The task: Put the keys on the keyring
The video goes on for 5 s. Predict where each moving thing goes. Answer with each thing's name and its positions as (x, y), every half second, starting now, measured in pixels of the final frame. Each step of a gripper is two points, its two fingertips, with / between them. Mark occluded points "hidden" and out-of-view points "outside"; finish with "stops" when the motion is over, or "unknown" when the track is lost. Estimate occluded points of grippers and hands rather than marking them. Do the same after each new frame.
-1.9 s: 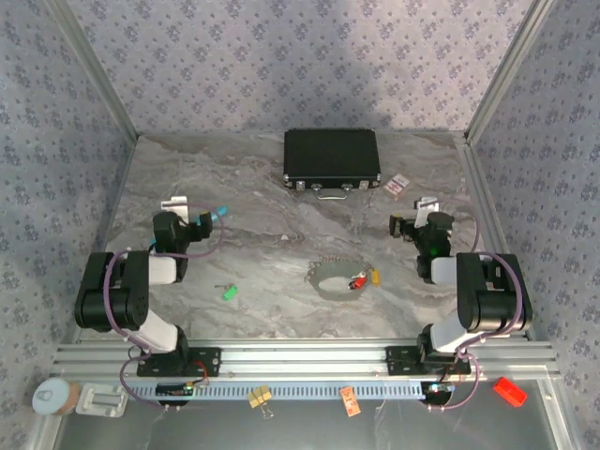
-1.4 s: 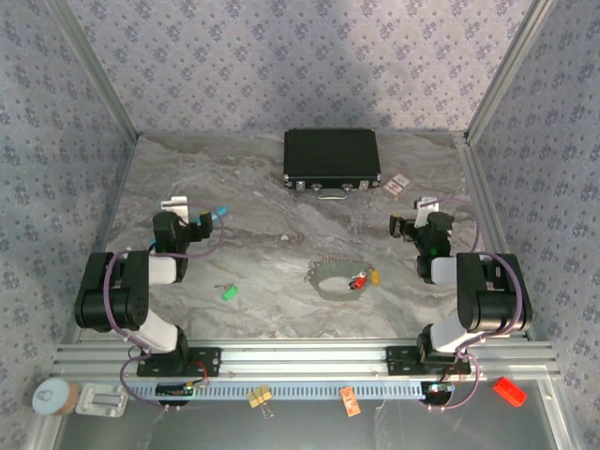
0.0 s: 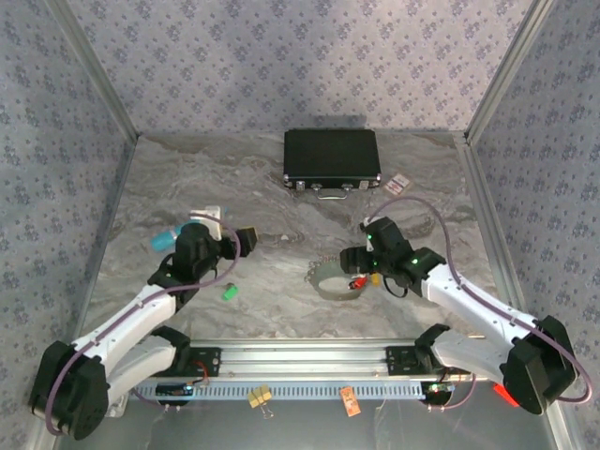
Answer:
robot's left gripper: (223, 228)/(251, 228) (221, 247)/(250, 246) (214, 247)/(244, 244) (210, 247)/(241, 245) (209, 250)/(240, 248) (210, 250)/(240, 249) (237, 253)/(258, 261) (271, 268)/(280, 279) (293, 267)/(297, 276) (298, 268)/(299, 274) (300, 271)/(300, 271)
robot's right gripper: (346, 257)/(373, 253) (313, 270)/(325, 244) (321, 281)/(322, 265) (315, 285)/(315, 272) (309, 281)/(309, 275) (308, 281)/(308, 280) (307, 275)/(307, 274) (303, 267)/(303, 267) (301, 268)/(301, 267) (300, 269)/(300, 268) (310, 263)/(312, 256)

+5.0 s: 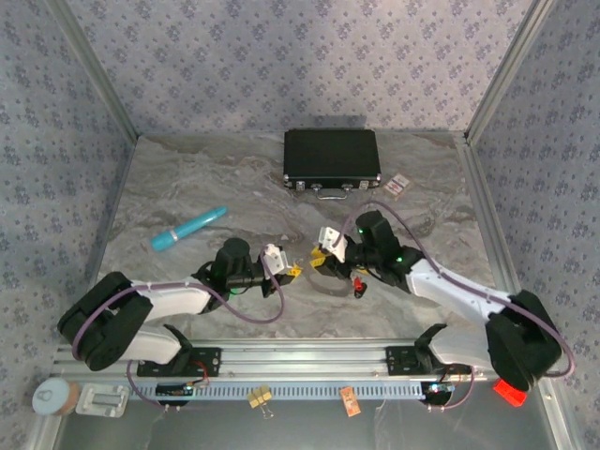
large metal keyring with tagged keys: (333, 273) (332, 273) (332, 277) (332, 274) (330, 275) (328, 274) (327, 274) (327, 274) (323, 275) (319, 278) (318, 280)
robot's left gripper: (300, 271)/(300, 271) (301, 269)/(301, 269) (301, 269)/(301, 269) (296, 262)/(299, 270) (289, 261)/(293, 271) (289, 264)/(293, 274) (292, 270)/(293, 273) stops
robot's right gripper: (310, 264)/(312, 256) (308, 274)/(310, 266) (304, 273)/(305, 266) (303, 266)/(303, 266) (302, 269)/(302, 269) (299, 271)/(299, 271) (297, 271)/(297, 271) (297, 271)/(297, 270) (305, 265)/(306, 256) (300, 269)/(301, 260) (298, 267)/(299, 264)

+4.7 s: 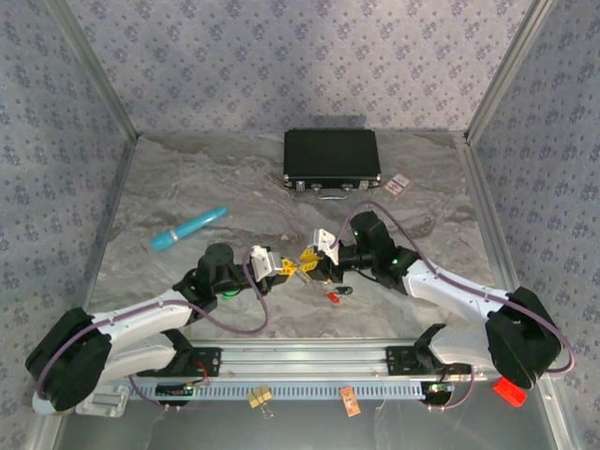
robot's right gripper: (300, 268)/(301, 261) (298, 266)/(298, 266) (297, 267)/(297, 267) (296, 271)/(296, 270) (302, 274)/(302, 265) (296, 272)/(297, 265) (295, 273)/(295, 272) stops

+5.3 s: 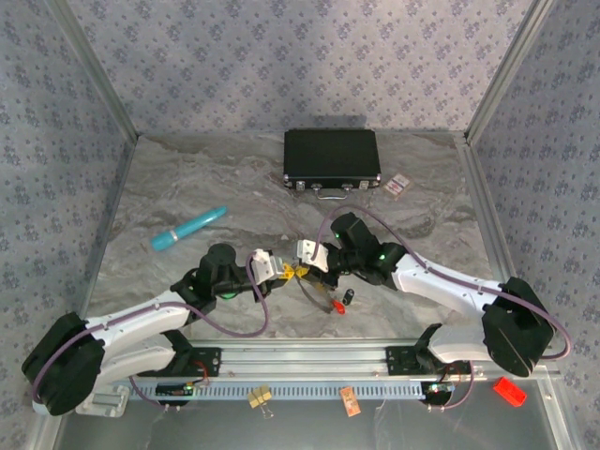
large metal keyring with tagged keys: (319, 288) (277, 263) (248, 244) (241, 239) (244, 238) (245, 237) (244, 237) (261, 249) (281, 261) (289, 266) (290, 267)
key with green tag: (228, 291) (228, 291) (228, 291) (228, 291) (228, 291) (228, 291) (227, 292) (276, 305) (321, 300) (329, 298) (335, 304)
robot's left gripper: (293, 272)/(293, 272) (278, 247)/(278, 248) (226, 216)/(226, 216) (222, 215)/(222, 215) (222, 215)/(222, 215) (220, 214)/(220, 214) (220, 214)/(220, 214) (246, 223)/(246, 223) (268, 239)/(268, 239) (273, 246)/(273, 246) (273, 247)/(273, 247)
robot's right gripper: (297, 273)/(297, 272) (317, 245)/(323, 232) (291, 253)/(299, 246) (245, 292)/(253, 282) (231, 287)/(240, 277) (229, 286)/(235, 279) (233, 284)/(233, 284) (279, 294)/(279, 294) (330, 289)/(330, 289) (334, 290)/(335, 290) (336, 296)/(341, 295)

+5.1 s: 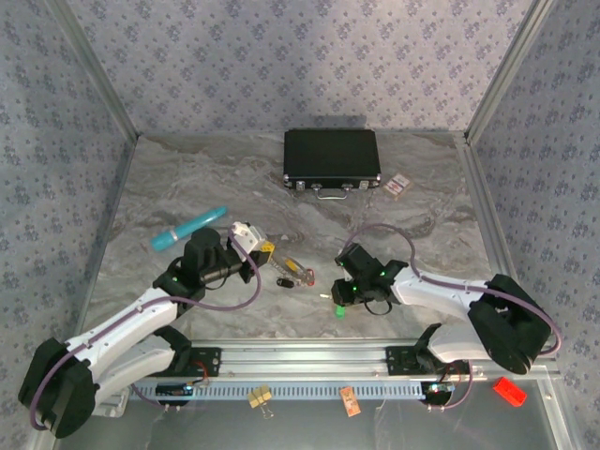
large metal keyring with tagged keys: (291, 267) (291, 267) (291, 267) (291, 267) (291, 267) (288, 270) (292, 280) (295, 284) stops
key with green tag: (336, 305) (336, 305) (337, 306) (337, 305) (332, 286) (322, 272) (314, 279) (303, 276) (300, 276) stops
robot's left gripper: (273, 247)/(273, 247) (273, 247)/(273, 247) (273, 247)/(273, 247) (273, 247)/(273, 247) (273, 247)/(273, 247) (278, 248)/(278, 248) (288, 265)/(288, 265) (294, 269)/(294, 269) stops
robot's right gripper: (336, 296)/(341, 295) (337, 299)/(341, 298) (338, 299)/(342, 298) (339, 298)/(339, 298) (337, 283)/(337, 283) (323, 269)/(323, 269) (312, 278)/(312, 278) (303, 275)/(303, 274) (300, 270)/(300, 269) (301, 265)/(301, 265) (302, 265)/(302, 264)

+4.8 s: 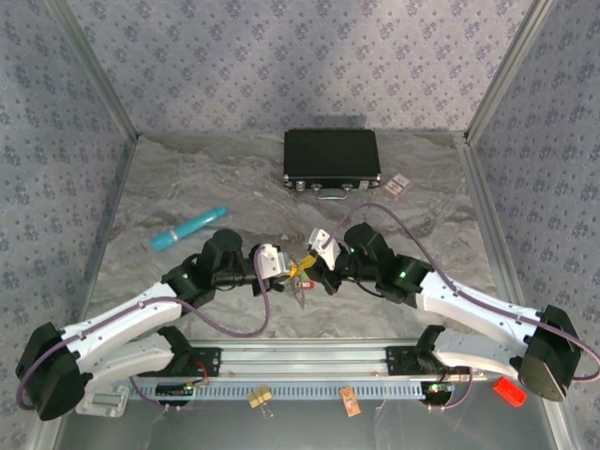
robot's right gripper: (302, 266)/(302, 265) (302, 263)/(302, 263) (302, 262)/(302, 262) (301, 262)/(301, 261) (310, 262)/(317, 250) (300, 266)/(303, 257) (302, 270)/(304, 261) (299, 271)/(299, 267) stops

